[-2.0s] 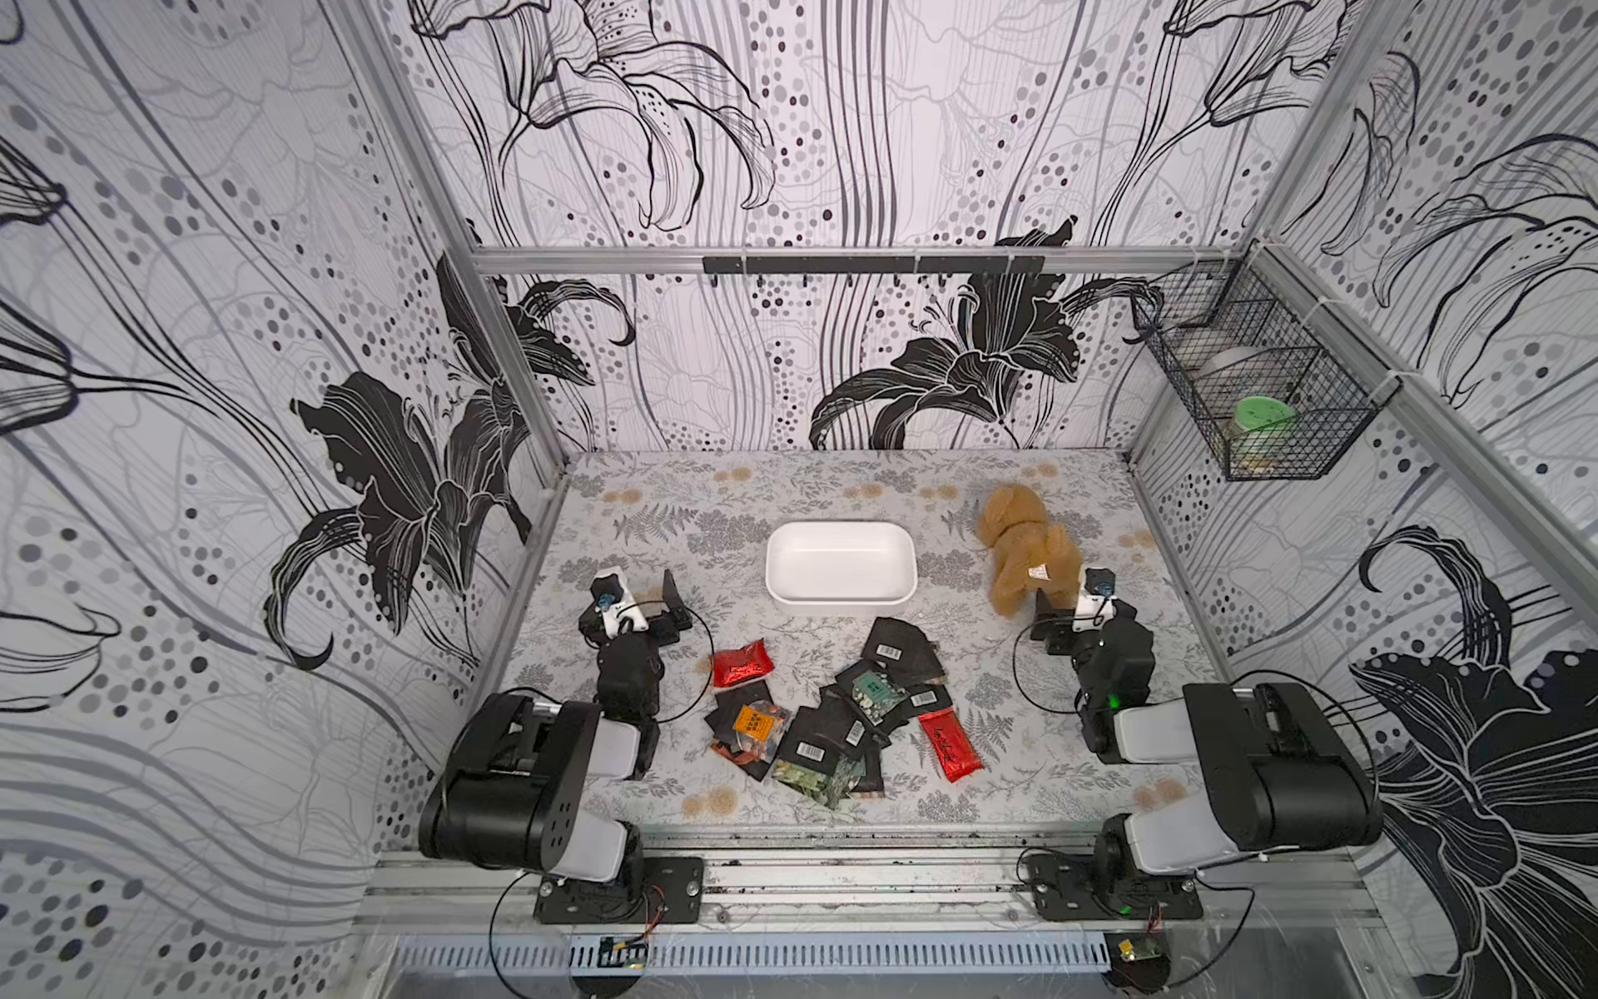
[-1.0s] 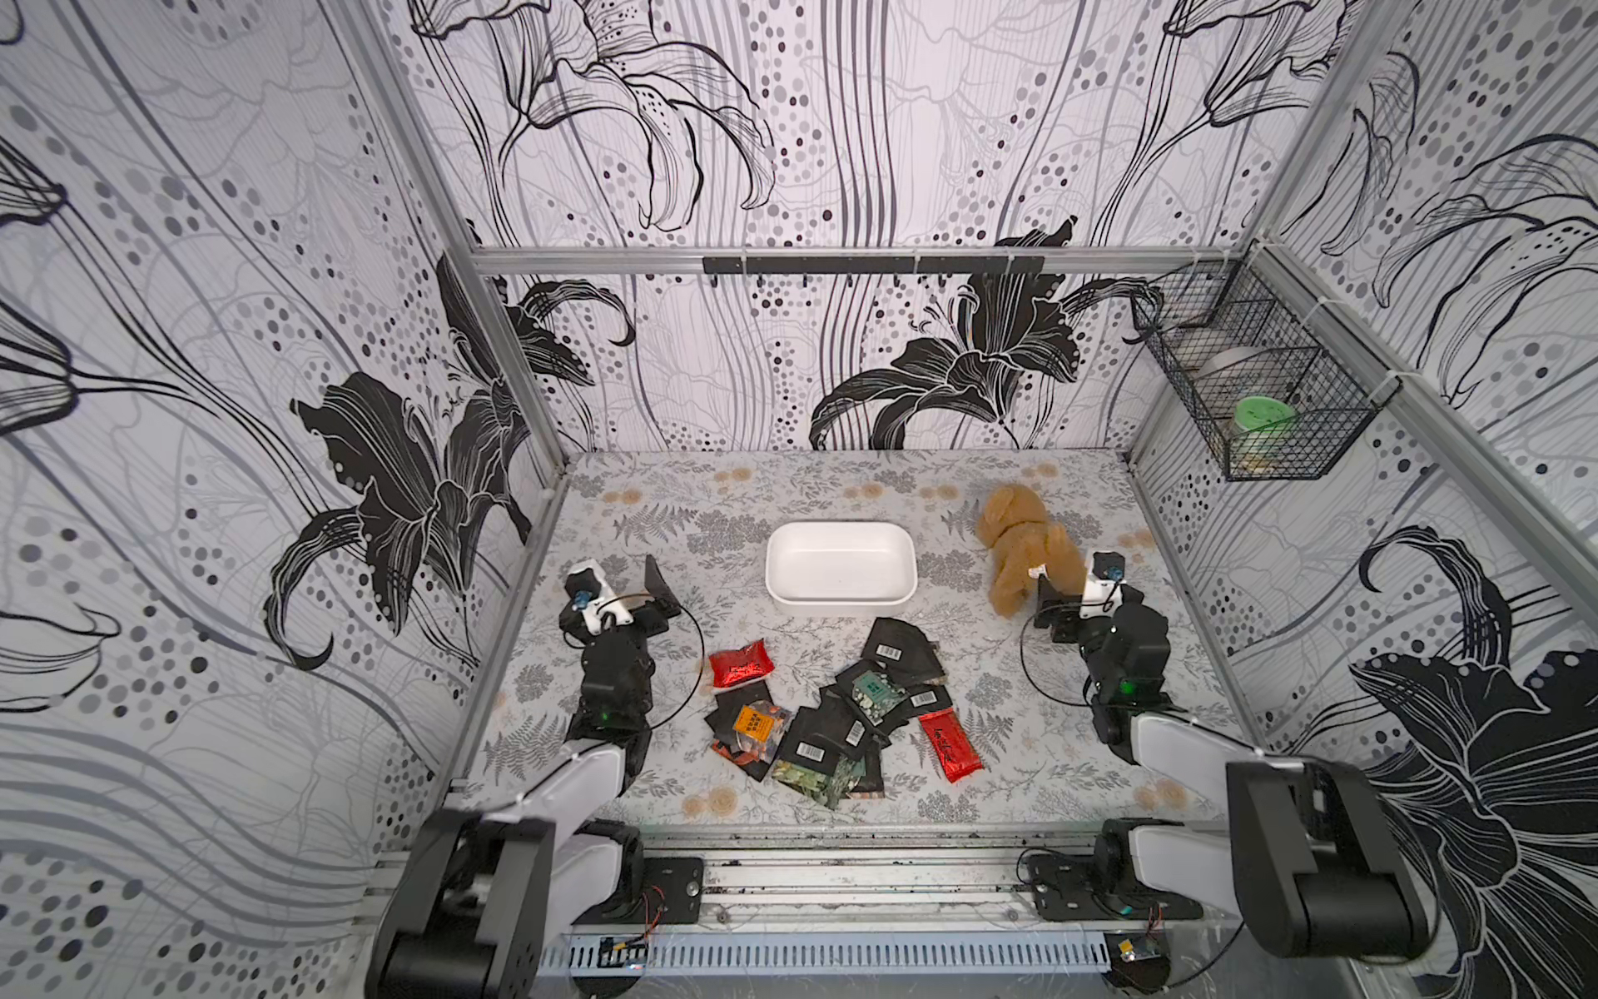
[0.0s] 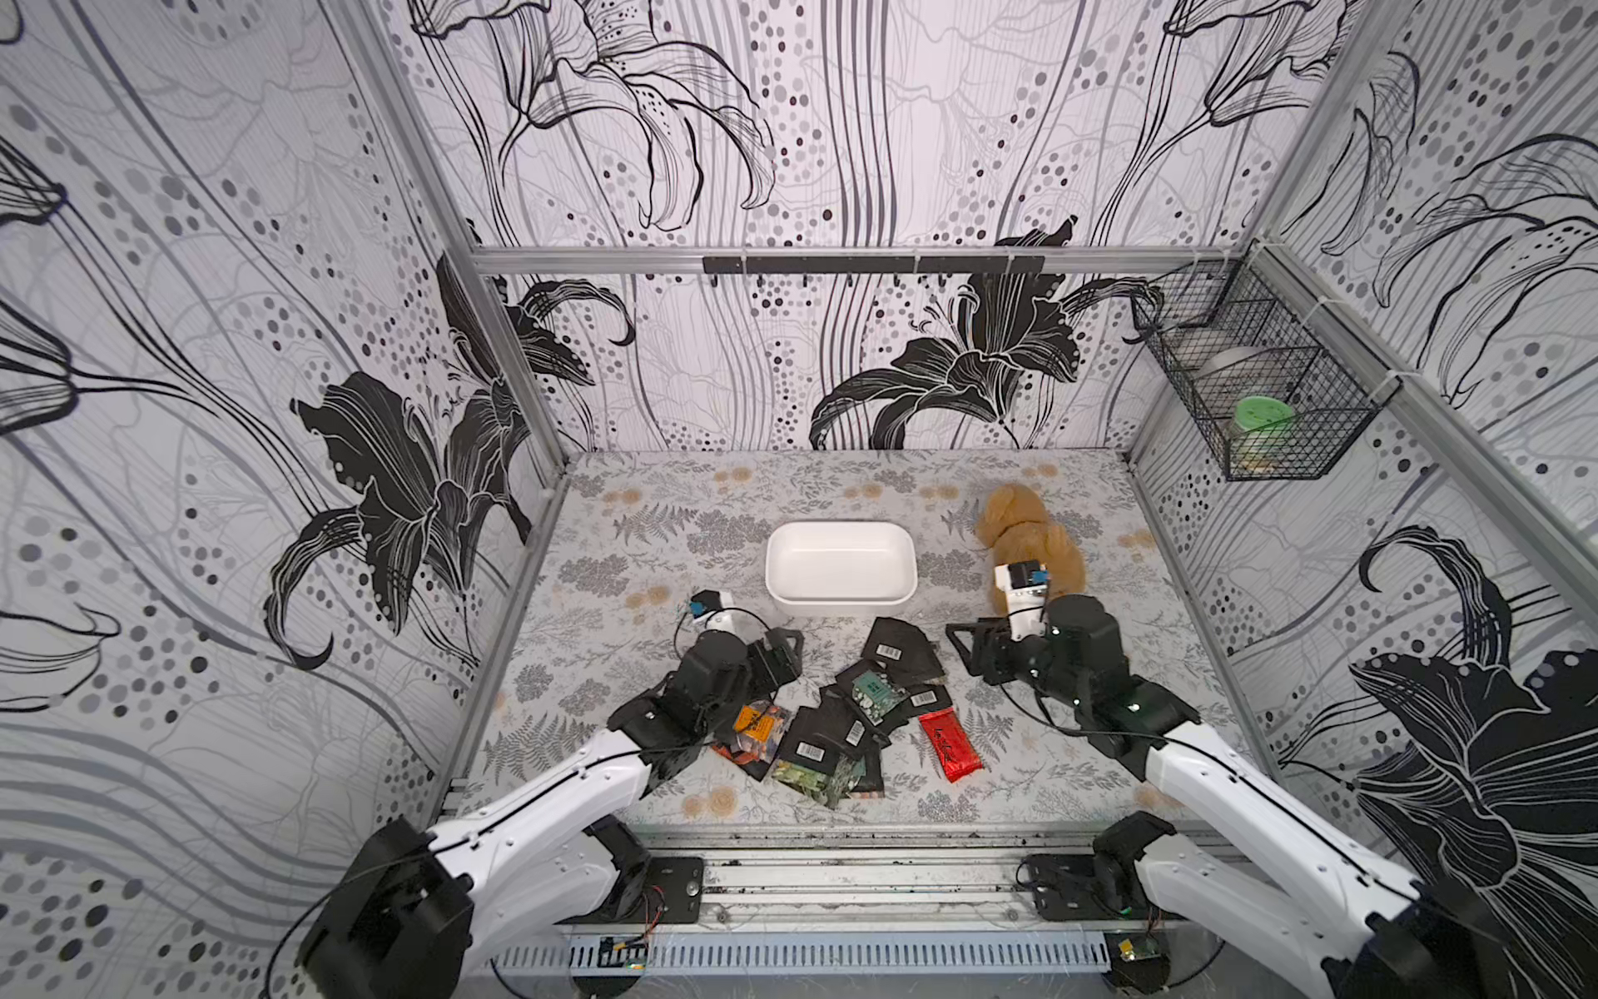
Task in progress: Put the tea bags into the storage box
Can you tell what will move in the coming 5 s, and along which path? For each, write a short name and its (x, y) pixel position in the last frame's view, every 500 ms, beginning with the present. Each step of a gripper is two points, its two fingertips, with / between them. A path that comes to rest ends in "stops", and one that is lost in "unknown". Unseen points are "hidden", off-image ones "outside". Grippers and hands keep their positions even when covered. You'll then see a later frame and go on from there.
robot's left gripper: (754, 656)/(802, 637) (813, 669)/(849, 655) (823, 665)/(852, 650) (819, 673)/(848, 658) (827, 674)/(852, 661) (840, 669)/(858, 659) (851, 671)/(863, 663) (858, 664)/(858, 664) (820, 633)/(821, 632) (844, 534)/(845, 533) (850, 529)/(851, 528)
robot's right gripper: (945, 631)/(975, 625) (902, 677)/(912, 672) (889, 690)/(897, 686) (890, 688)/(897, 685) (891, 690)/(897, 686) (889, 690)/(894, 687) (887, 691)/(893, 689) (891, 687)/(897, 684) (946, 647)/(978, 642) (958, 643)/(1018, 644) (953, 652)/(1012, 650)

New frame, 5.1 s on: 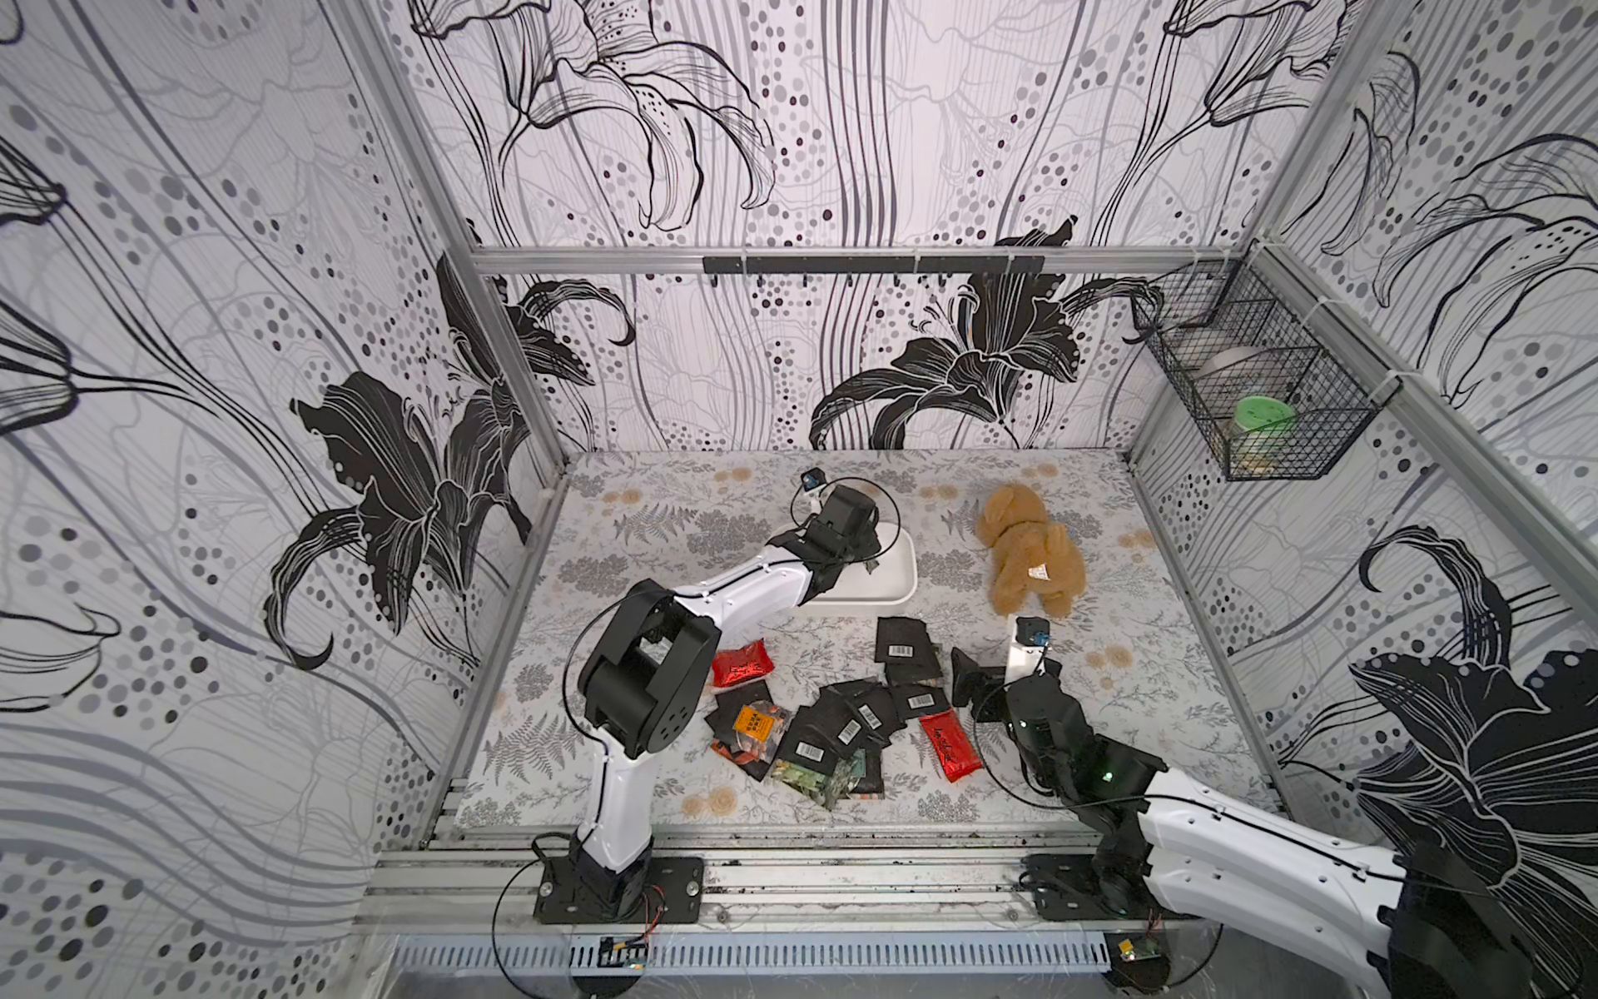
robot's left gripper: (845, 528)/(849, 526) (793, 535)/(834, 518) (810, 656)/(848, 642) (839, 695)/(866, 681) (844, 706)/(866, 692) (847, 713)/(867, 699) (849, 716)/(868, 701) (860, 715)/(874, 703) (869, 711)/(871, 709) (851, 699)/(852, 698) (816, 624)/(817, 623)
robot's right gripper: (954, 653)/(1013, 651) (961, 646)/(1022, 643) (916, 680)/(956, 663) (891, 695)/(906, 686) (889, 701)/(897, 697) (888, 704)/(896, 700) (888, 704)/(895, 700) (886, 703)/(893, 699) (885, 702)/(892, 698) (914, 678)/(929, 672) (928, 662)/(986, 653)

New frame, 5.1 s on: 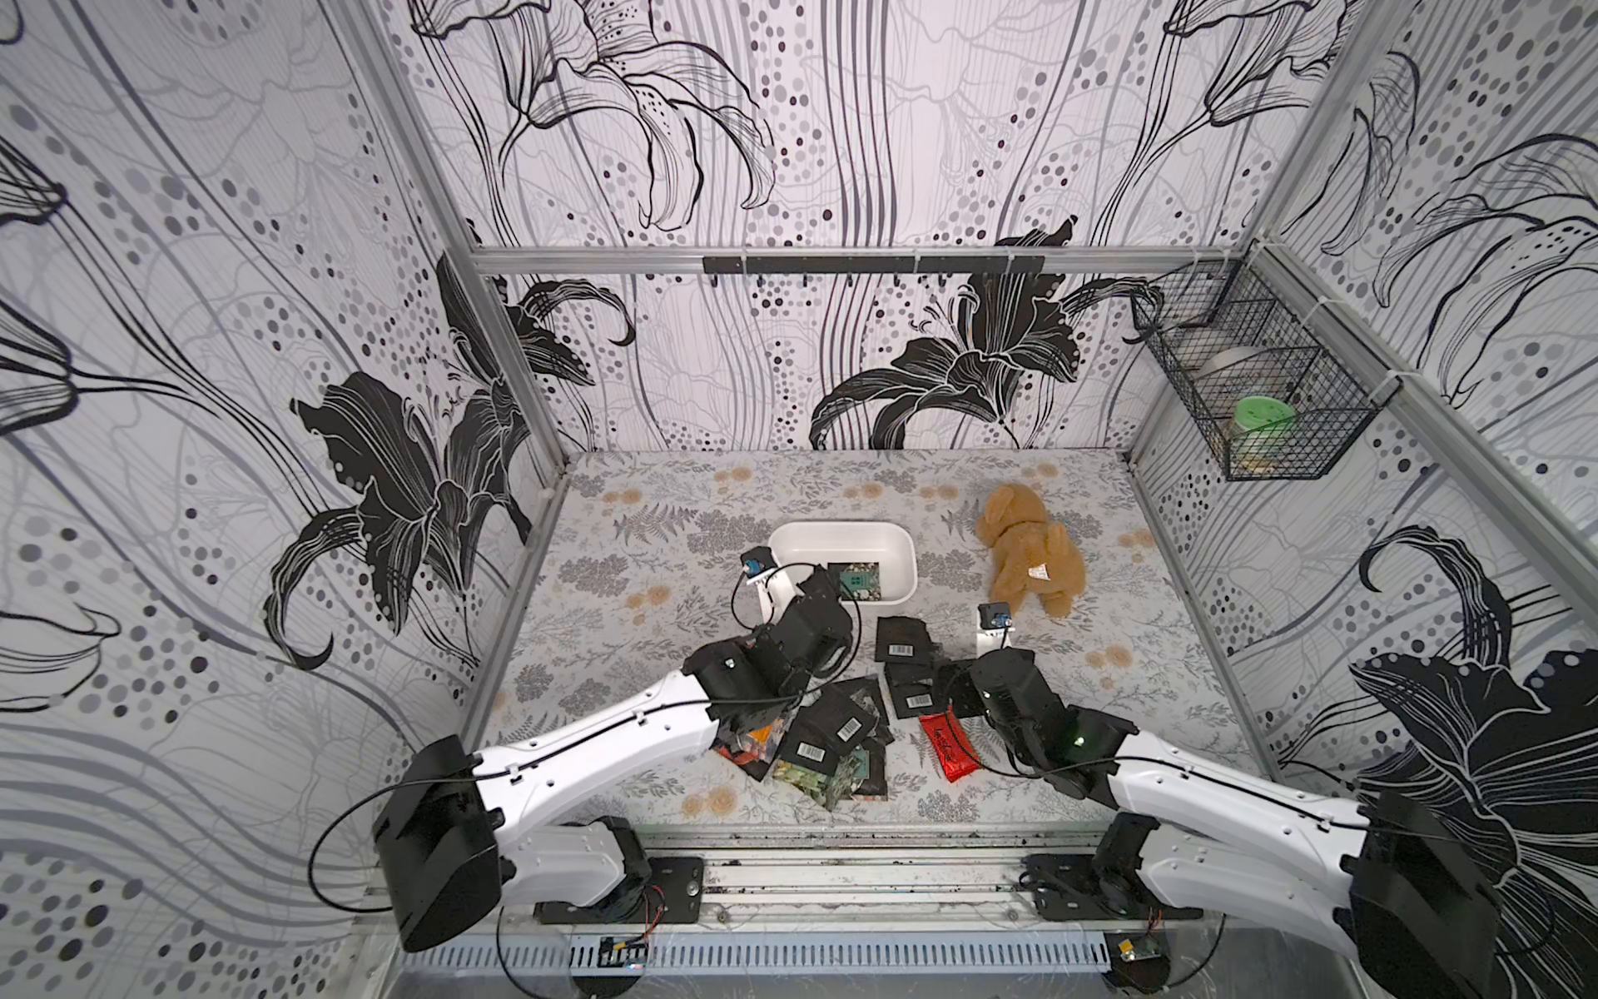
robot's left gripper: (814, 598)/(815, 597) (857, 549)/(858, 549) (826, 557)/(854, 543) (778, 609)/(808, 594) (797, 710)/(823, 695) (814, 744)/(834, 728) (813, 738)/(831, 722) (816, 736)/(832, 720) (823, 735)/(838, 720) (830, 728)/(835, 723) (830, 712)/(832, 711)
robot's right gripper: (932, 659)/(990, 651) (942, 662)/(1000, 656) (909, 682)/(961, 660) (886, 710)/(907, 693) (852, 702)/(859, 696) (852, 714)/(856, 711) (856, 716)/(860, 713) (856, 714)/(858, 712) (851, 710)/(852, 709) (852, 713)/(852, 712) (885, 691)/(886, 690)

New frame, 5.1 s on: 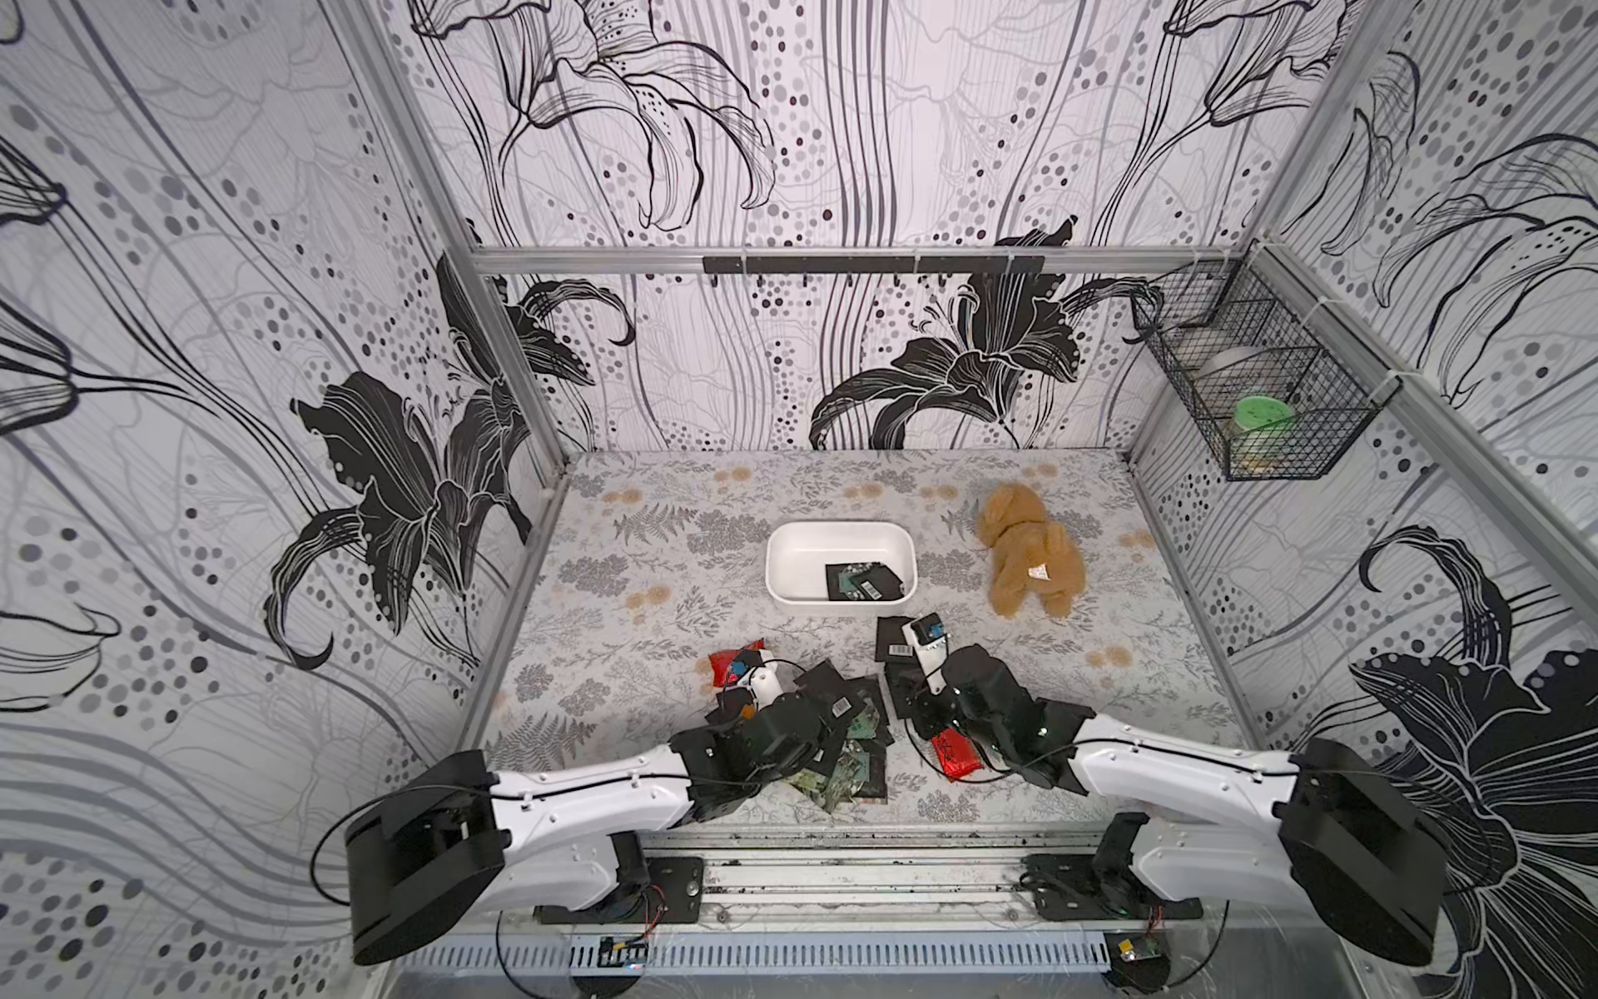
black tea bag with barcode: (826, 692) hidden hidden (851, 569) stops
robot's left gripper: (826, 703)/(828, 702) (827, 620)/(830, 619) (842, 560)/(845, 559) (830, 544)/(858, 537) (787, 572)/(827, 557) (845, 696)/(877, 681) (910, 740)/(938, 725) (921, 749)/(944, 737) stops
robot's right gripper: (901, 680)/(904, 678) (955, 660)/(969, 658) (970, 666)/(985, 666) (951, 666)/(971, 665) (949, 665)/(970, 663) (953, 691)/(973, 690) (959, 718)/(977, 719) (958, 734)/(972, 735) (959, 738)/(968, 739) (955, 743)/(964, 743) (951, 748)/(958, 748)

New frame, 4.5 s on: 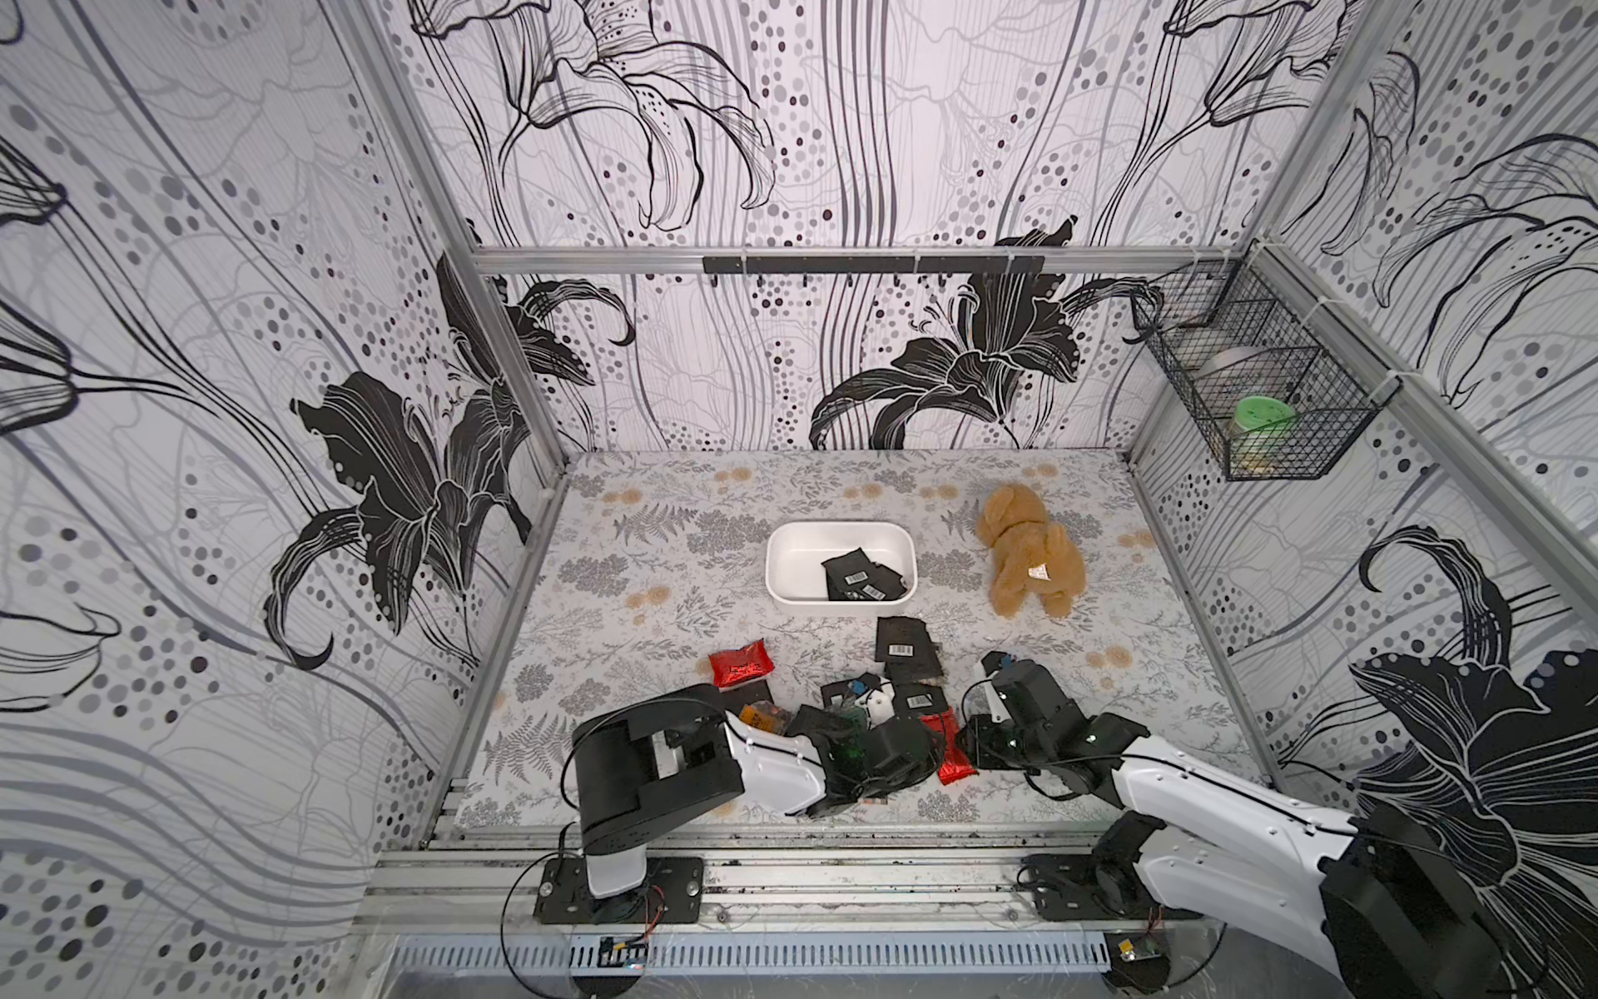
red tea bag: (946, 747) (945, 745) (940, 748) (927, 742) (893, 666) (857, 566) (832, 567) stops
robot's left gripper: (926, 747)/(941, 738) (930, 745)/(938, 740) (932, 745)/(932, 745) (921, 756)/(921, 755) (880, 656)/(881, 656) (839, 534)/(839, 534) (791, 544)/(823, 532) (771, 632)/(807, 619) (781, 722)/(797, 715) (794, 737)/(808, 731) (799, 740)/(813, 734)
robot's right gripper: (955, 743)/(964, 743) (951, 748)/(958, 748) (954, 743)/(962, 742) (962, 696)/(981, 696) (953, 658)/(971, 658) (939, 670)/(959, 667) (933, 674)/(954, 671) (918, 693)/(936, 690) (849, 727)/(869, 727) (831, 717)/(855, 720) (835, 723)/(858, 726)

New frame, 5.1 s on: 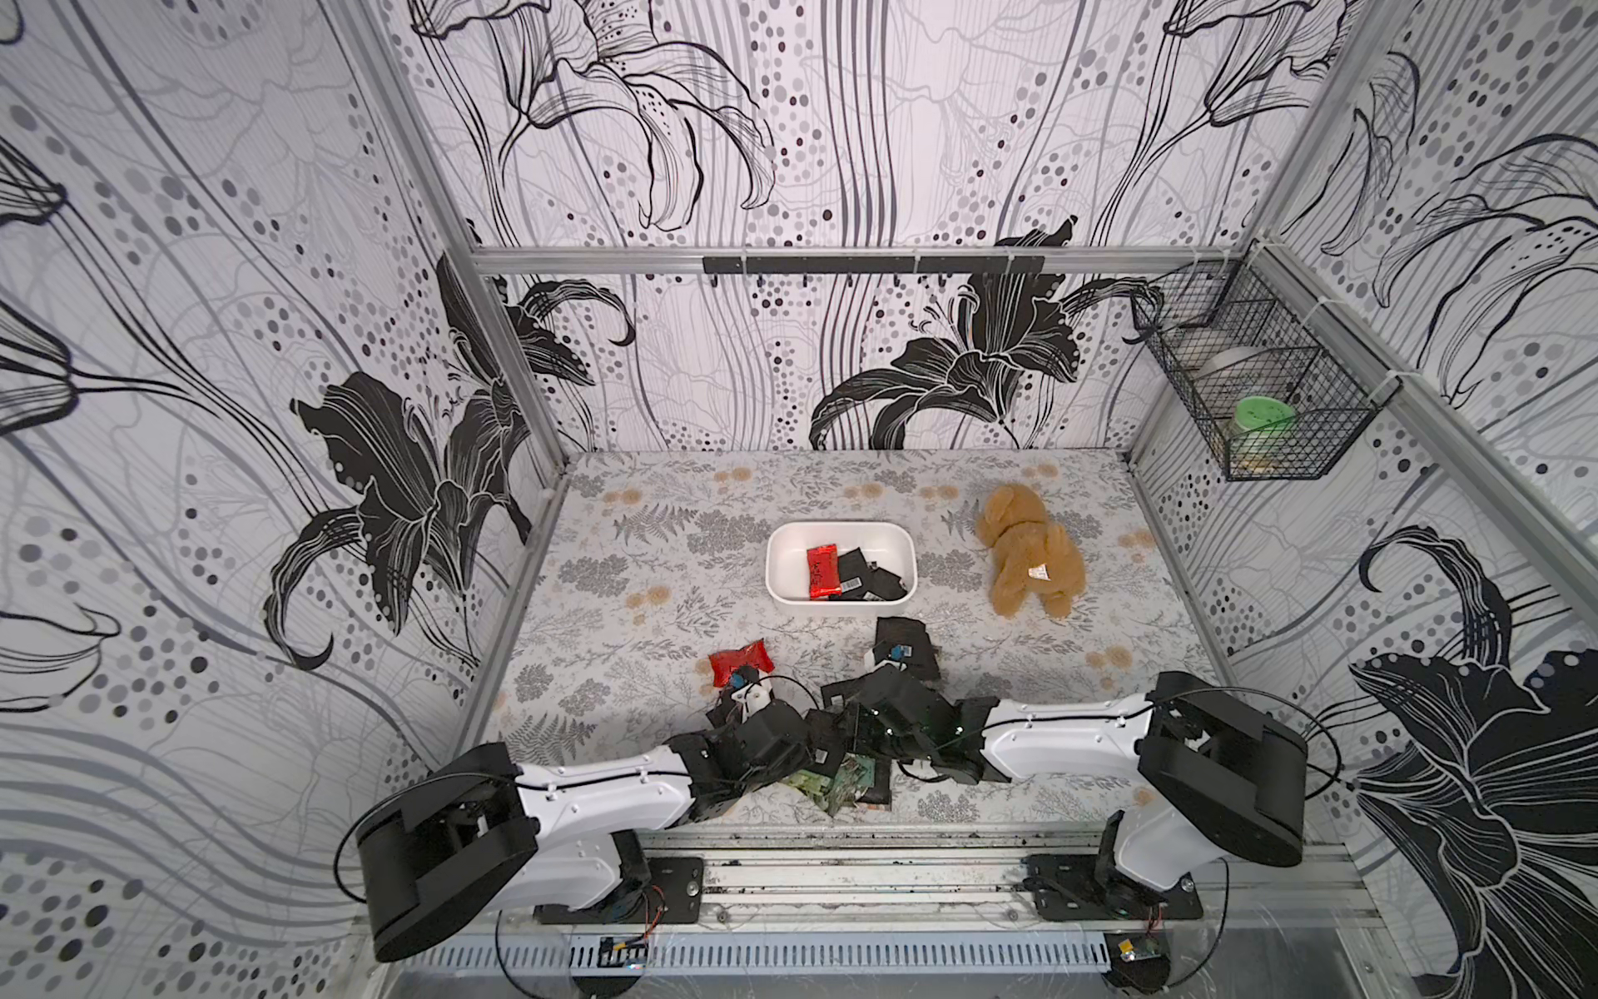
black tea bag with barcode: (822, 739) (822, 738) (823, 733) (831, 725) (864, 656) (872, 571) (867, 545) (862, 566) stops
robot's left gripper: (799, 742)/(813, 735) (798, 741)/(811, 734) (797, 738)/(810, 731) (792, 725)/(806, 718) (724, 690)/(756, 673) (694, 710)/(728, 685) (697, 715)/(732, 688) (696, 716)/(733, 689) (701, 714)/(737, 687) (719, 718)/(747, 697) (718, 733)/(746, 713)
robot's right gripper: (834, 725)/(855, 728) (825, 722)/(837, 723) (817, 723)/(829, 724) (826, 725)/(827, 725) (870, 652)/(872, 652) (898, 536)/(899, 537) (868, 531)/(869, 531) (872, 554)/(883, 555) (890, 552)/(907, 552) (801, 702)/(812, 698) (779, 723)/(785, 721)

